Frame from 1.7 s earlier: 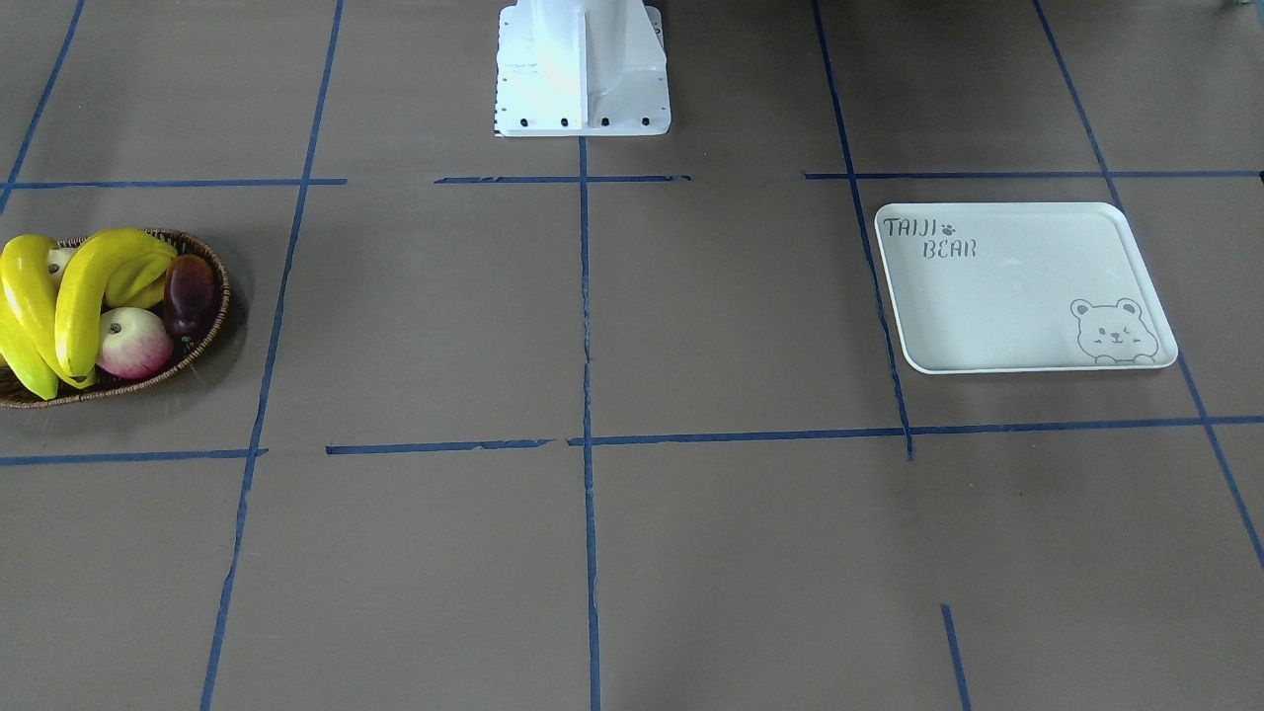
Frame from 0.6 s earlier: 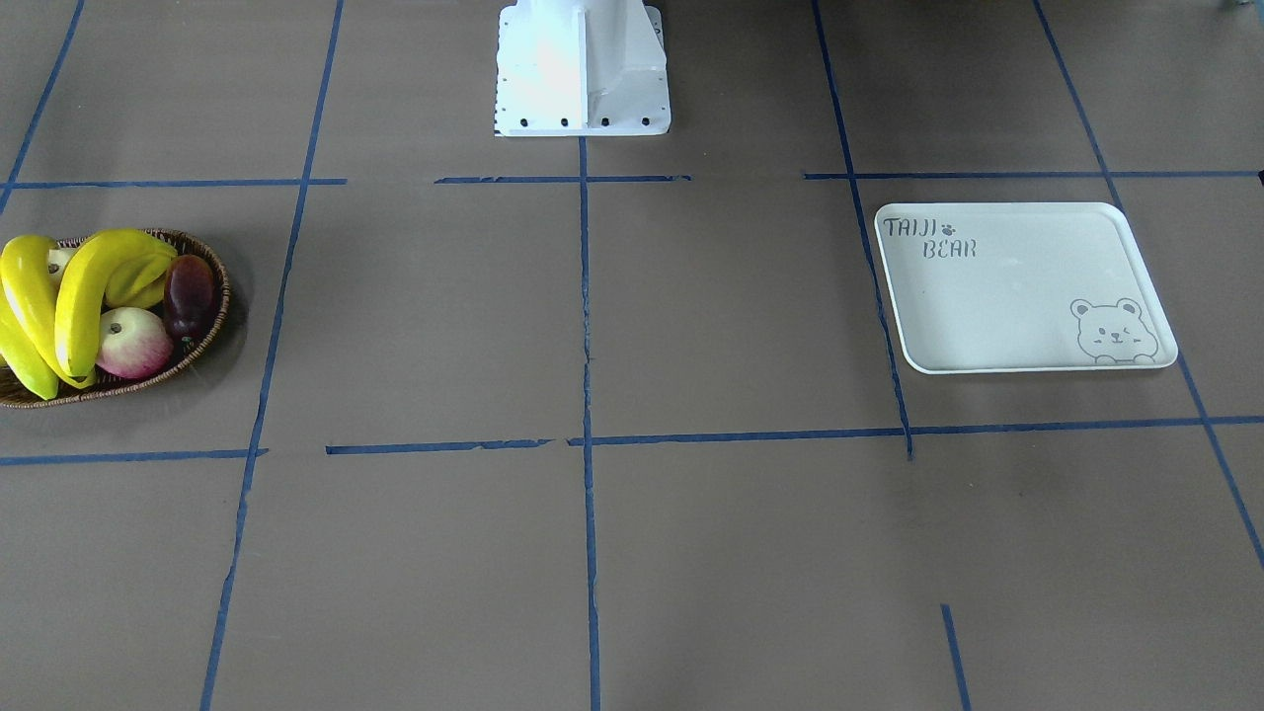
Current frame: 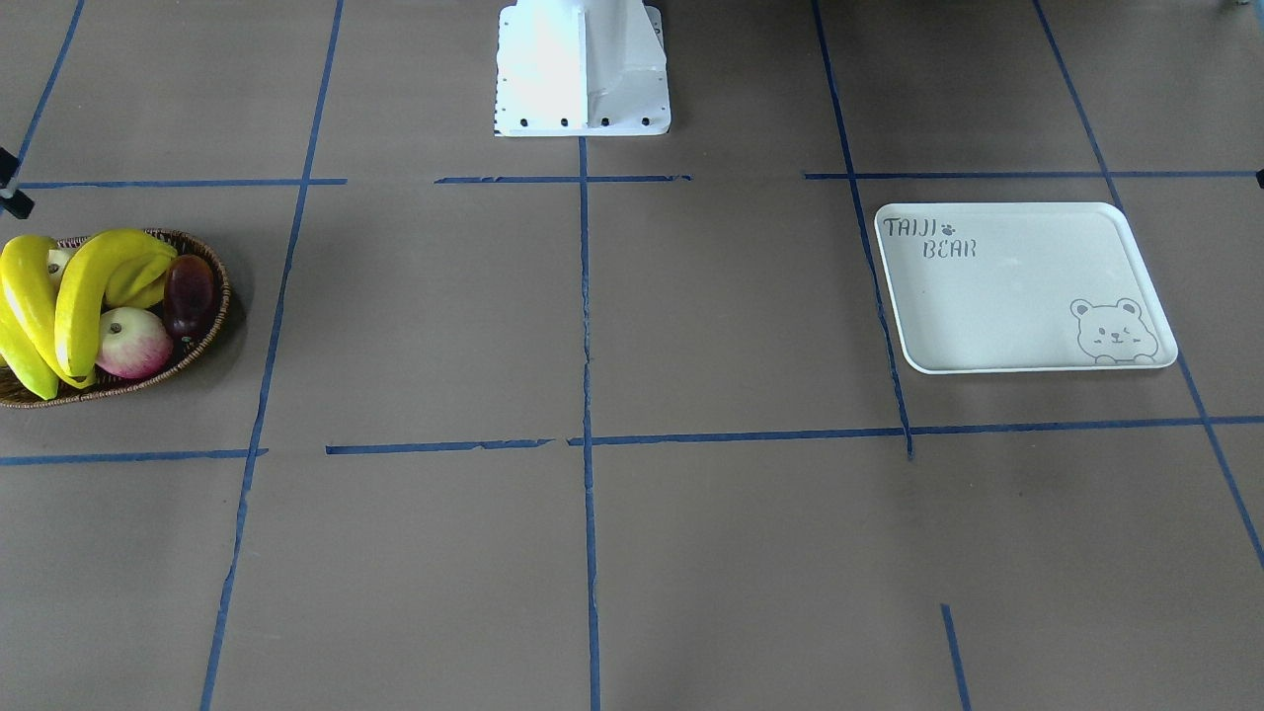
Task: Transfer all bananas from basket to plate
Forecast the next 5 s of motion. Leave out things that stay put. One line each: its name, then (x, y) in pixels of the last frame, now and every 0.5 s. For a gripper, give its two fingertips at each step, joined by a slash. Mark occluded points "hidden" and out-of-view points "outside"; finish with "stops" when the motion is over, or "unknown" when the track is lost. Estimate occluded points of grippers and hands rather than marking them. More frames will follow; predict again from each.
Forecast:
curved yellow banana: (89, 294) (89, 294) (89, 294) (89, 294) (89, 294) (89, 294) (91, 294) (93, 293) (100, 285) (143, 272) (271, 278)
robot's left gripper: outside/(1261, 184) outside/(1256, 185) outside/(1254, 185) outside/(1254, 186) outside/(1255, 186) outside/(1255, 186) outside/(1255, 186) outside/(1255, 186) outside/(1255, 186) outside/(1255, 188) outside/(1233, 199)
robot's right gripper: (15, 214)/outside (137, 229)/(57, 225) (131, 256)/(49, 248) (131, 268)/(50, 258) (136, 270)/(56, 259) (133, 273)/(64, 263) (127, 276)/(70, 268) (120, 277)/(84, 272) (126, 267)/(90, 262) (152, 252)/(115, 251) (279, 265)/(243, 269)

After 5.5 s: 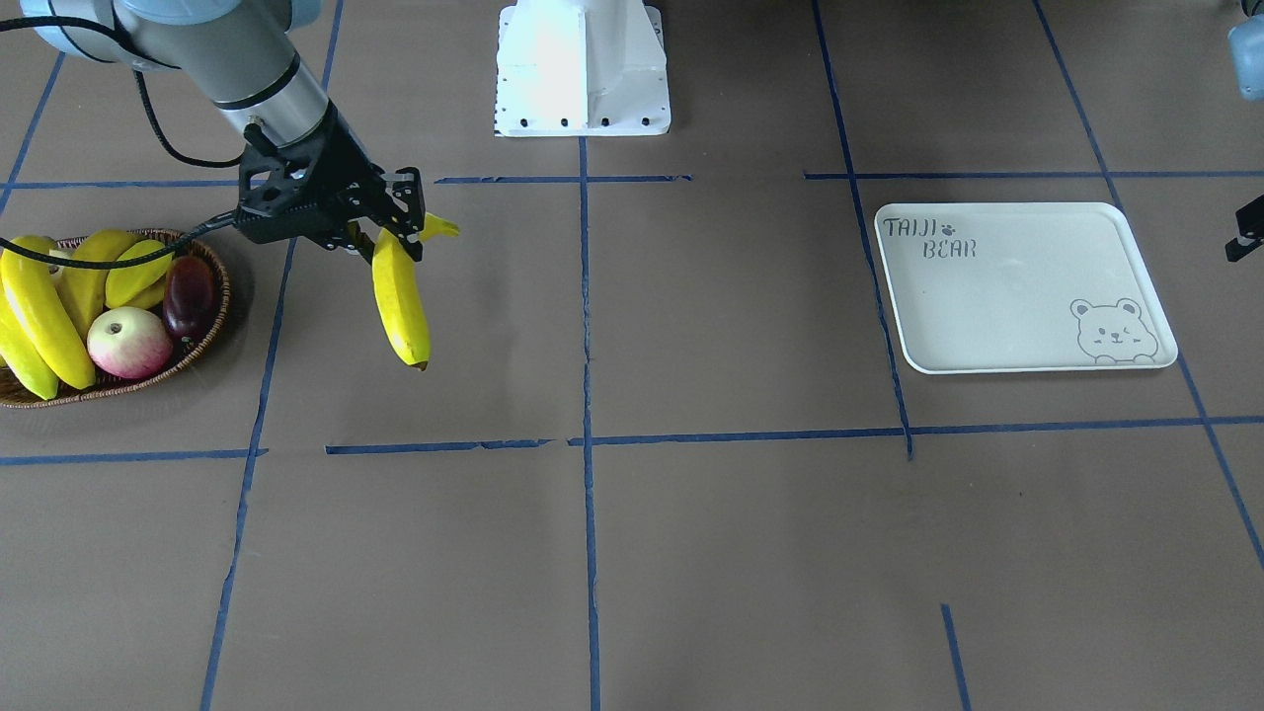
curved yellow banana: (399, 284) (474, 290) (532, 285) (588, 278) (643, 272) (662, 269) (670, 266) stops
robot's left gripper: outside/(1230, 254) (1248, 303)/(1173, 288) (1092, 316)/(1024, 298) (975, 312)/(909, 297) (918, 303)/(856, 292) (814, 296)/(754, 287) (746, 291)/(686, 280) (712, 294)/(651, 285) (693, 298)/(647, 293) (679, 299)/(654, 296) (679, 299)/(656, 296)
robot's right gripper: (413, 257)/(378, 265) (491, 260)/(457, 269) (561, 266)/(530, 278) (619, 248)/(588, 263) (662, 242)/(630, 256) (677, 240)/(645, 254) (681, 236)/(650, 250) (686, 233)/(654, 247) (686, 232)/(655, 246) (685, 232)/(654, 246) (696, 221)/(637, 248)

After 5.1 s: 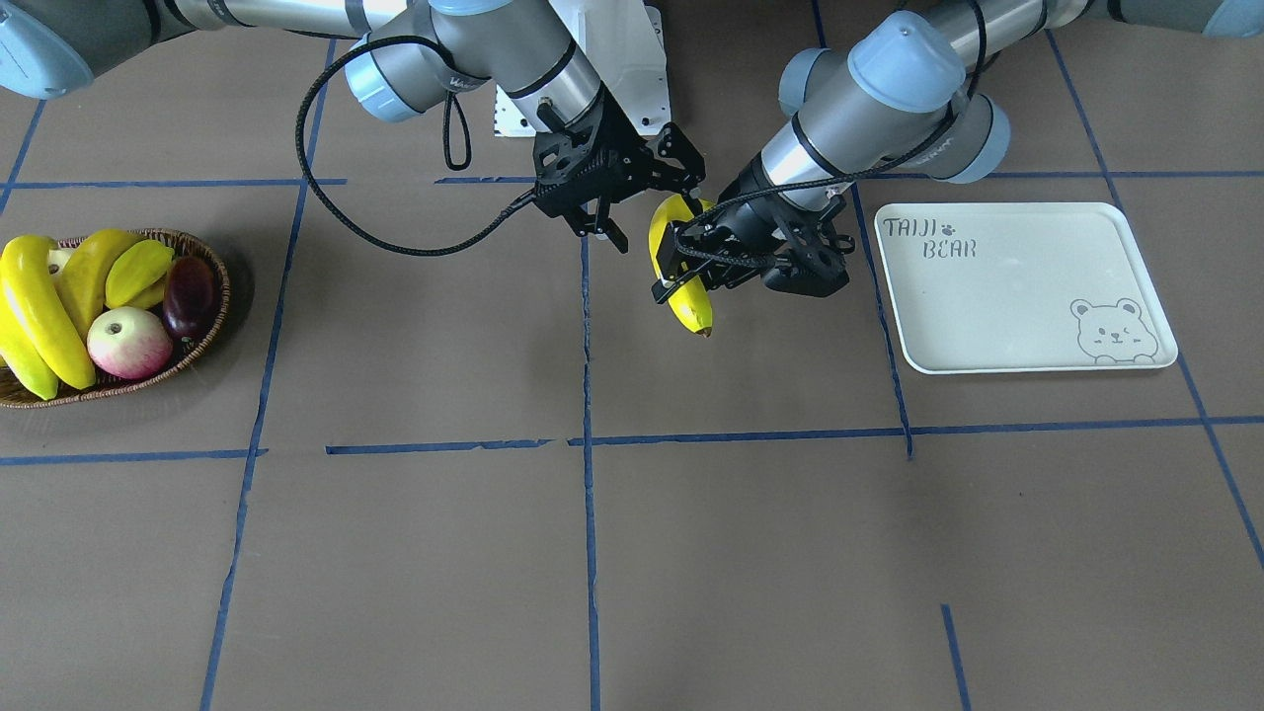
curved yellow banana: (679, 263) (798, 271) (918, 279) (1037, 288) (1083, 277) (1096, 281) (1102, 288) stops
robot's left gripper: (680, 299)/(657, 297) (739, 320)/(717, 319) (903, 349)/(883, 351) (1048, 326)/(1026, 327) (1092, 313)/(1071, 316) (1104, 311)/(1084, 316) (1115, 312)/(1093, 317) (1175, 310)/(1118, 319) (1193, 306)/(1134, 310) (1179, 295)/(1118, 299) (1178, 296)/(1117, 299)
robot's right gripper: (698, 219)/(634, 248) (680, 233)/(609, 260) (605, 287)/(530, 300) (490, 321)/(409, 330) (375, 316)/(288, 333) (344, 309)/(256, 329) (334, 302)/(246, 322) (323, 303)/(235, 322) (251, 302)/(160, 326) (126, 281)/(33, 313) (75, 251)/outside

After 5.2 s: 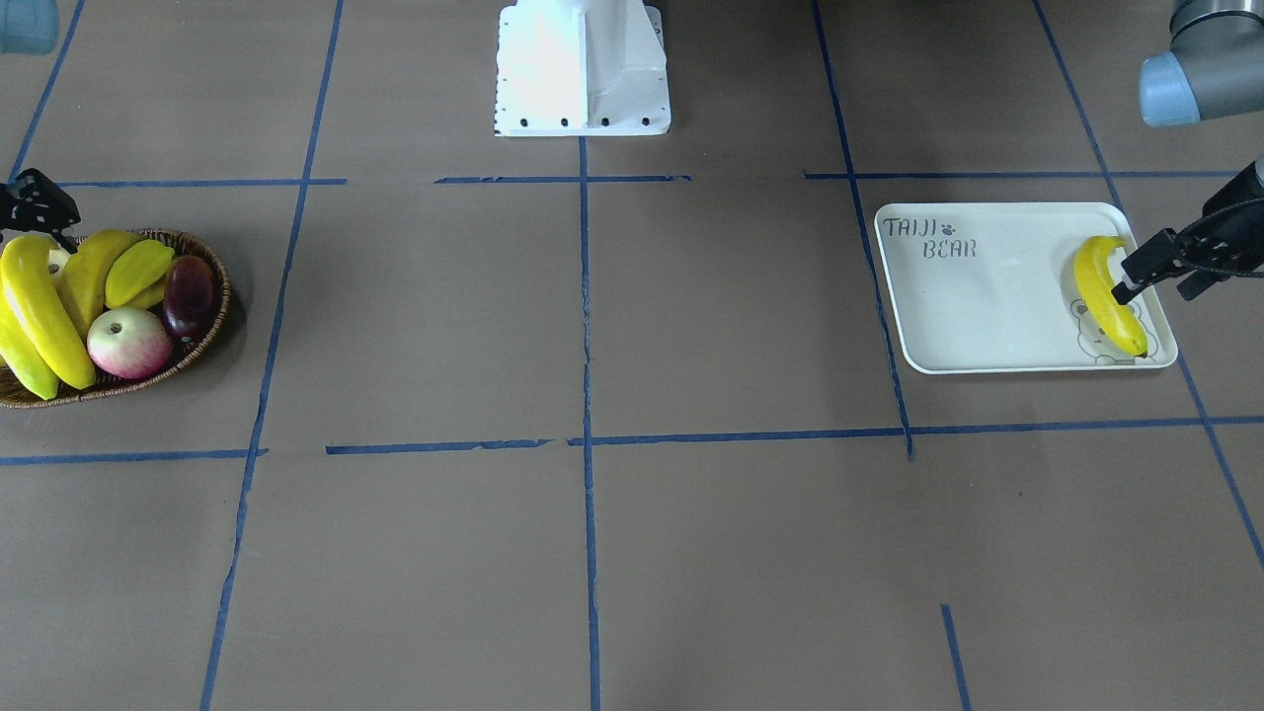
long yellow banana: (39, 310) (39, 310) (39, 310) (40, 311) (40, 313) (36, 318) (163, 319) (301, 319) (435, 317) (535, 289) (601, 271)
robot's left gripper: (1178, 296)/(1117, 299) (1178, 295)/(1117, 299) (1177, 296)/(1116, 299) (1176, 296)/(1115, 299) (1176, 296)/(1115, 299) (1174, 297)/(1113, 300) (1167, 304)/(1105, 304) (1121, 312)/(1065, 311) (980, 315)/(930, 319) (868, 300)/(820, 312) (785, 293)/(737, 309)
robot's right gripper: (65, 249)/outside (63, 263)/outside (65, 268)/outside (66, 270)/(10, 287) (48, 273)/(8, 285) (51, 271)/(9, 284) (159, 284)/(119, 295) (339, 279)/(303, 289) (465, 273)/(434, 284) (578, 244)/(549, 257) (626, 225)/(597, 239)

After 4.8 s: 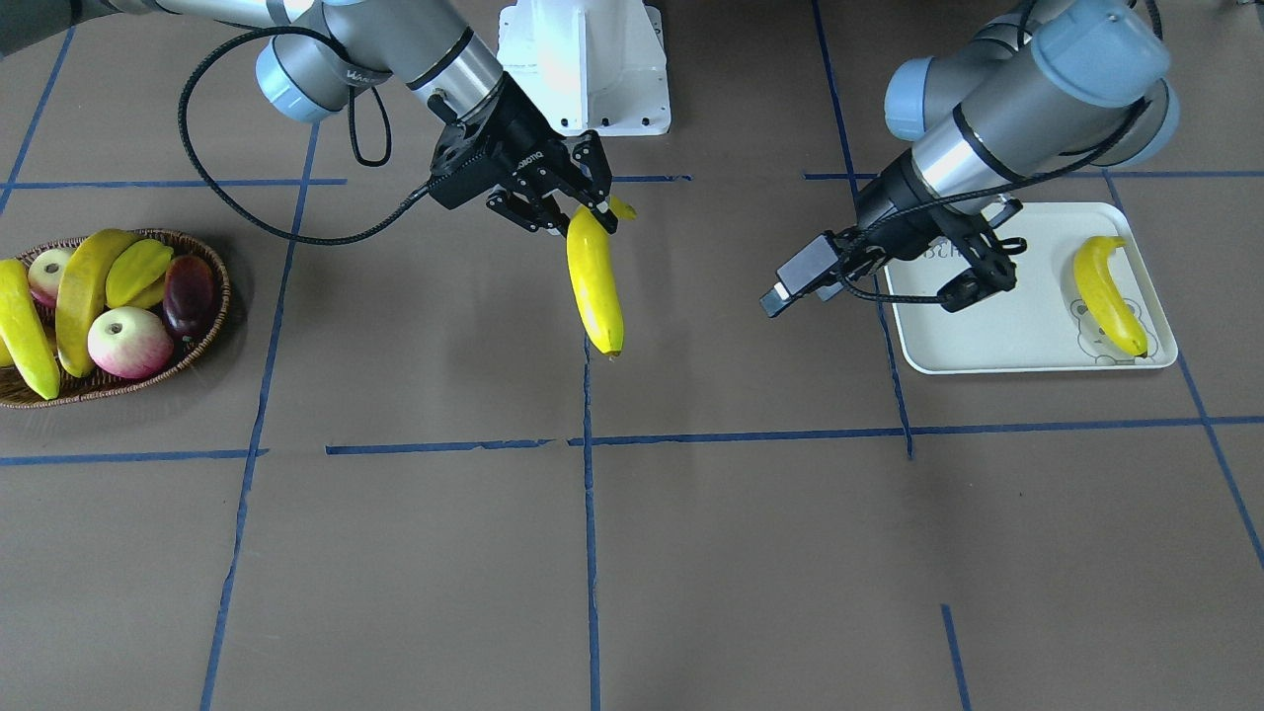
long yellow banana: (594, 273) (610, 268) (626, 264) (642, 259) (647, 255) (650, 251) (651, 251) (653, 251) (664, 253) (764, 277) (865, 301)
robot's left gripper: (817, 295)/(769, 309) (752, 287)/(703, 303) (700, 271)/(647, 283) (678, 269)/(624, 280) (669, 277)/(624, 286) (662, 280)/(626, 287) (658, 282)/(630, 288) (659, 284)/(634, 289) (665, 288)/(640, 293) (731, 316)/(708, 323) (856, 344)/(835, 353)
robot's right gripper: (613, 231)/(584, 245) (642, 221)/(613, 236) (660, 218)/(631, 233) (663, 217)/(634, 232) (666, 213)/(637, 228) (669, 207)/(641, 223) (670, 207)/(641, 223) (672, 204)/(634, 225) (675, 197)/(613, 231) (634, 240)/(567, 264) (564, 258)/(490, 272)

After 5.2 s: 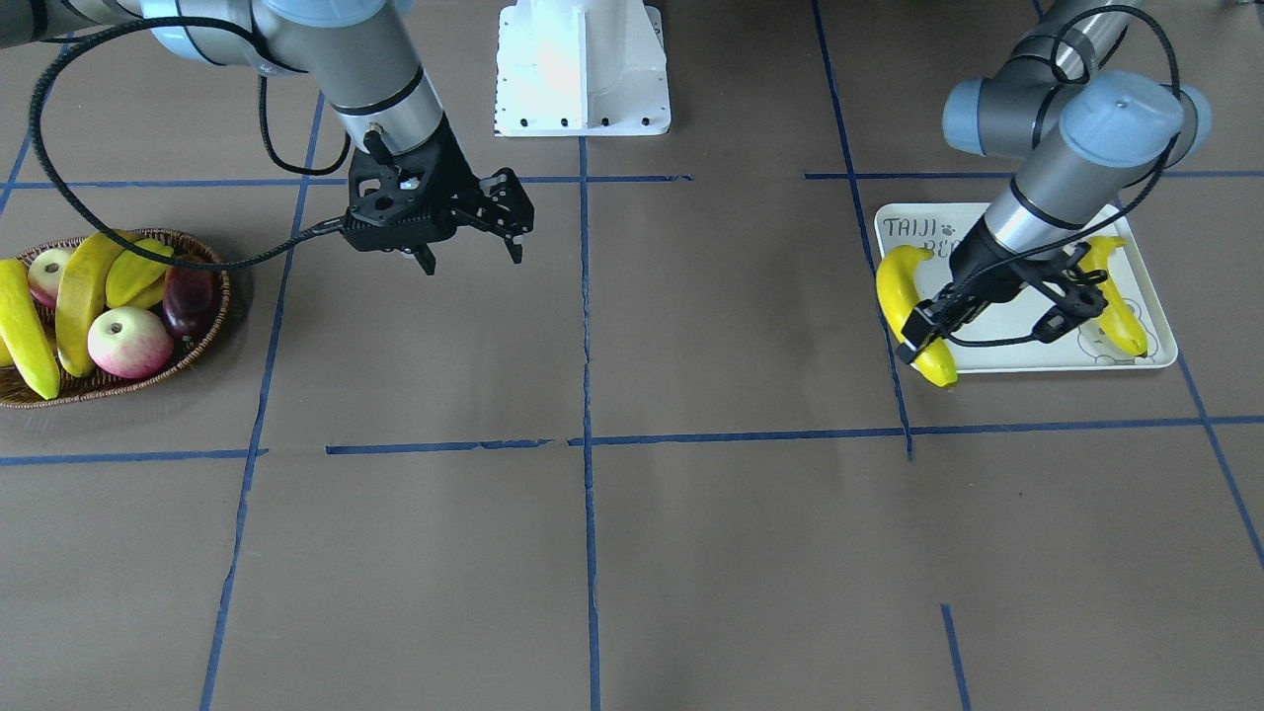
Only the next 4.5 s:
long yellow banana: (909, 312) (1012, 295) (1048, 294) stops
robot's left gripper: (922, 347)/(901, 357) (1027, 325)/(1007, 337) (1067, 325)/(1047, 336) (1073, 325)/(1052, 335) (1076, 321)/(1050, 332) (1111, 307)/(1066, 326) (1095, 296)/(1046, 304) (1060, 289)/(1007, 287) (1050, 293)/(998, 290) (1050, 293)/(998, 291)
robot's right gripper: (519, 258)/(440, 269) (434, 275)/(349, 289) (426, 276)/(341, 291) (426, 276)/(341, 291) (426, 277)/(342, 292) (424, 278)/(339, 293) (371, 286)/(284, 305) (242, 289)/(152, 315) (155, 243)/(66, 254) (126, 248)/(45, 247)

